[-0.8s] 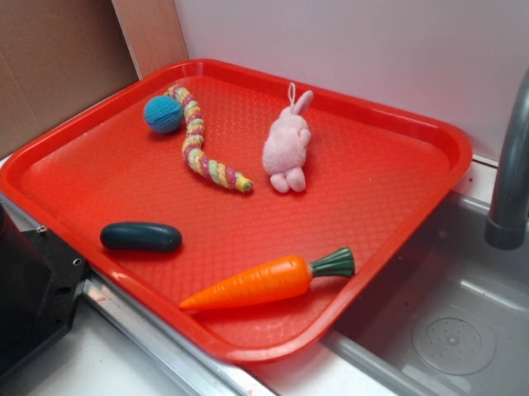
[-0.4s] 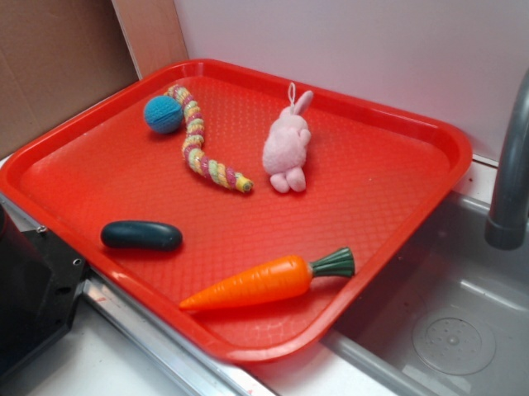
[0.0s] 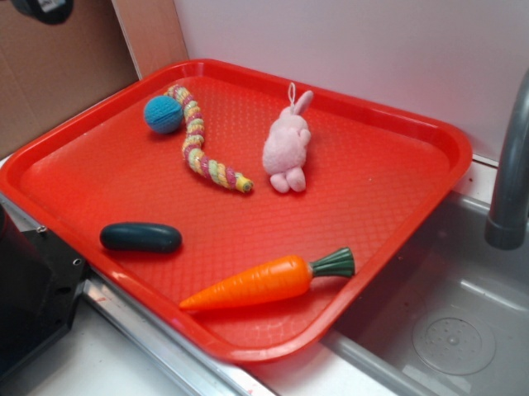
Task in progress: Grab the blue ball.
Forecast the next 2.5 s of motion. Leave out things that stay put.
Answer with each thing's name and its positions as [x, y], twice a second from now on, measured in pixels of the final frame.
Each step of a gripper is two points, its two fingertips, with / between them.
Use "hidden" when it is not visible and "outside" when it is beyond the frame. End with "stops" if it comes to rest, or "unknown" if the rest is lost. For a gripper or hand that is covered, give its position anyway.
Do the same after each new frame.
blue knitted ball: [163, 115] [163, 115] [163, 115] [163, 115] [155, 116] [145, 118]
robot's right gripper: outside/[58, 11] [80, 40]/[128, 54] [117, 70]/[159, 82] [139, 97]/[177, 109] [170, 113]/[191, 120] [163, 116]/[180, 120]

